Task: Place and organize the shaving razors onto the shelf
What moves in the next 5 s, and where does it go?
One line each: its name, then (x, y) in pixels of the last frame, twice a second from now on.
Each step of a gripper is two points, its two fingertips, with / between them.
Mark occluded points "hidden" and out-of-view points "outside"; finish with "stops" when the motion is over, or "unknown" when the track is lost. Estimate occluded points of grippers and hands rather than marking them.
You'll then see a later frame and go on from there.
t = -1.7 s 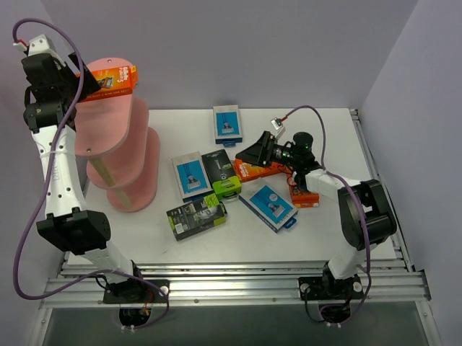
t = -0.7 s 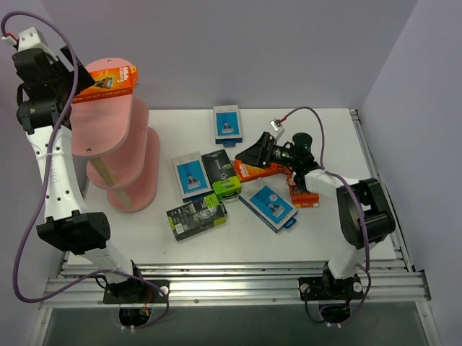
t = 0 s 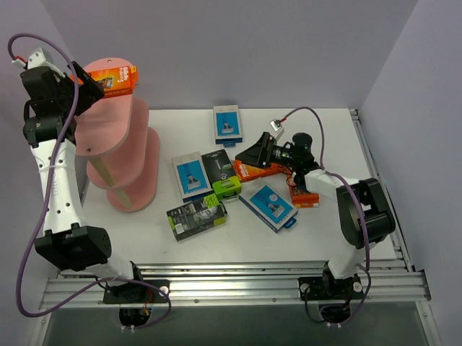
orange razor box: (104, 84) (105, 83) (105, 82) (107, 81) (108, 81) (109, 81) (109, 79) (110, 77) (110, 76) (107, 77) (105, 77)
robot's left gripper: (78, 102)/(100, 85) (80, 99)/(102, 82) (81, 96)/(102, 80) (82, 96)/(103, 81) (98, 98)/(120, 84) (97, 97)/(119, 83) (99, 93)/(120, 79) (99, 90)/(121, 76) (99, 90)/(121, 77) (93, 95)/(116, 82) (104, 122)/(129, 114)
robot's right gripper: (237, 157)/(242, 161) (237, 158)/(242, 161) (237, 158)/(242, 161) (237, 158)/(242, 161) (237, 158)/(242, 161) (237, 158)/(242, 161) (237, 158)/(242, 161) (237, 159)/(242, 162) (237, 159)/(242, 163) (237, 161)/(243, 164) (242, 164)/(255, 168)

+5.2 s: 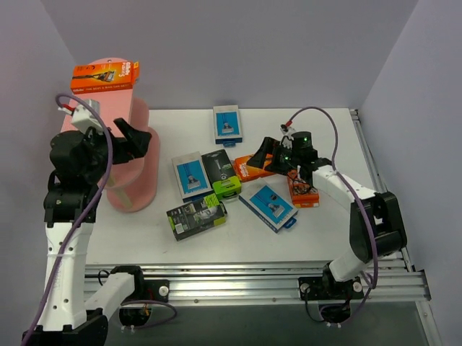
orange razor box with printed pictures: (302, 183) (302, 183) (302, 183) (302, 183) (302, 183) (302, 183) (304, 183) (306, 182) (312, 181) stops
robot's left gripper: (125, 139)/(150, 134) (173, 165)/(195, 169) (179, 170)/(200, 176) (182, 172)/(203, 178) stops
robot's right gripper: (249, 163)/(264, 167) (275, 177)/(288, 187) (279, 176)/(292, 188) (308, 177)/(325, 193) (300, 177)/(321, 186) (280, 185)/(303, 186) (291, 187)/(314, 188) (292, 186)/(314, 186) (301, 179)/(303, 179) (296, 179)/(309, 181) (295, 179)/(307, 185)

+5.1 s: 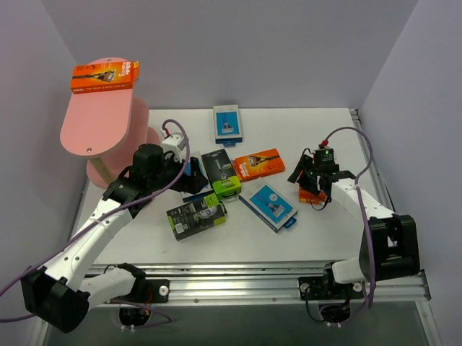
orange razor box: (258, 165) (258, 165) (258, 164) (258, 162) (257, 160) (256, 157) (258, 159) (264, 158) stops
robot's left gripper: (187, 175)/(208, 181) (225, 134)/(247, 141) (239, 139)/(259, 145) (230, 146)/(251, 150) (228, 148)/(248, 152) (231, 152)/(251, 156) (244, 161)/(263, 164) (250, 162)/(270, 164) (250, 163)/(269, 163) (210, 144)/(232, 143) (184, 154)/(208, 155)
robot's right gripper: (289, 180)/(300, 187) (276, 183)/(282, 188) (275, 174)/(279, 177) (276, 169)/(280, 172) (274, 164)/(278, 167) (270, 147)/(274, 150) (262, 135)/(266, 139) (254, 132)/(258, 135) (287, 114)/(292, 119) (281, 156)/(287, 160) (277, 166)/(283, 171)

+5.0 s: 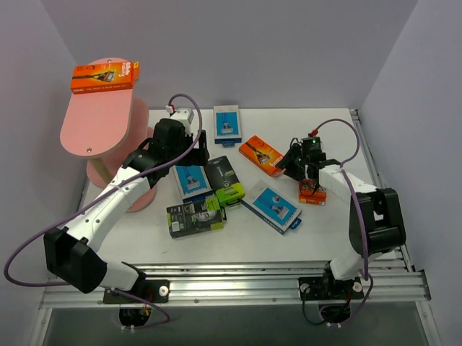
orange razor box: (263, 156) (263, 156) (263, 156) (261, 156) (262, 154) (269, 149) (264, 143) (255, 134) (256, 133) (259, 140) (255, 140)
robot's left gripper: (184, 154)/(208, 155) (180, 158)/(205, 160) (181, 158)/(205, 160) (182, 158)/(206, 161) (185, 160)/(209, 162) (210, 175)/(227, 165) (235, 176)/(242, 160) (252, 172)/(252, 152) (250, 162)/(247, 142) (249, 156)/(245, 137) (244, 149)/(243, 141)
robot's right gripper: (277, 166)/(283, 171) (276, 172)/(282, 177) (278, 171)/(282, 175) (279, 168)/(280, 168) (277, 162)/(277, 162) (276, 147)/(276, 147) (276, 139)/(276, 139) (264, 135)/(264, 135) (270, 134)/(270, 134) (271, 146)/(271, 146) (274, 155)/(274, 155)

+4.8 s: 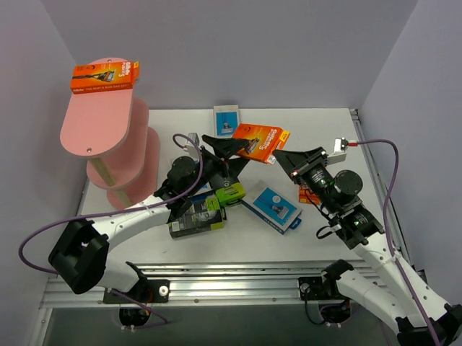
orange razor box: (258, 143) (250, 137) (235, 123) (183, 118) (130, 114) (111, 116) (105, 118) (104, 115) (102, 112) (100, 108) (99, 107)
robot's left gripper: (249, 155)/(246, 138) (243, 145)/(242, 140) (227, 132)/(228, 127) (183, 120)/(184, 113) (123, 122)/(123, 114) (98, 127)/(96, 119) (104, 129)/(103, 120) (102, 125)/(100, 116) (100, 120)/(99, 111) (99, 117)/(97, 108) (98, 116)/(96, 107)
robot's right gripper: (274, 151)/(274, 151) (272, 156)/(272, 156) (275, 152)/(277, 158) (282, 153)/(286, 160) (281, 152)/(285, 159) (288, 149)/(292, 157) (292, 149)/(295, 157) (295, 147)/(298, 156) (297, 145)/(300, 154) stops

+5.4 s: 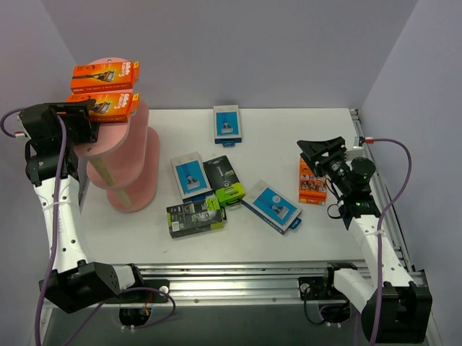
robot's left gripper: (97, 120)/(92, 100) (97, 123)/(91, 100) (92, 122)/(86, 96) (93, 122)/(87, 93) (91, 135)/(85, 103) (67, 114)/(75, 82) (84, 104)/(105, 90) (93, 128)/(97, 126) (88, 130)/(88, 130) (94, 124)/(94, 124) (94, 124)/(102, 120)
robot's right gripper: (300, 142)/(302, 151) (300, 142)/(302, 152) (300, 142)/(301, 151) (300, 142)/(301, 151) (299, 144)/(300, 153) (297, 147)/(298, 156) (294, 151)/(296, 160) (292, 154)/(295, 163) stops

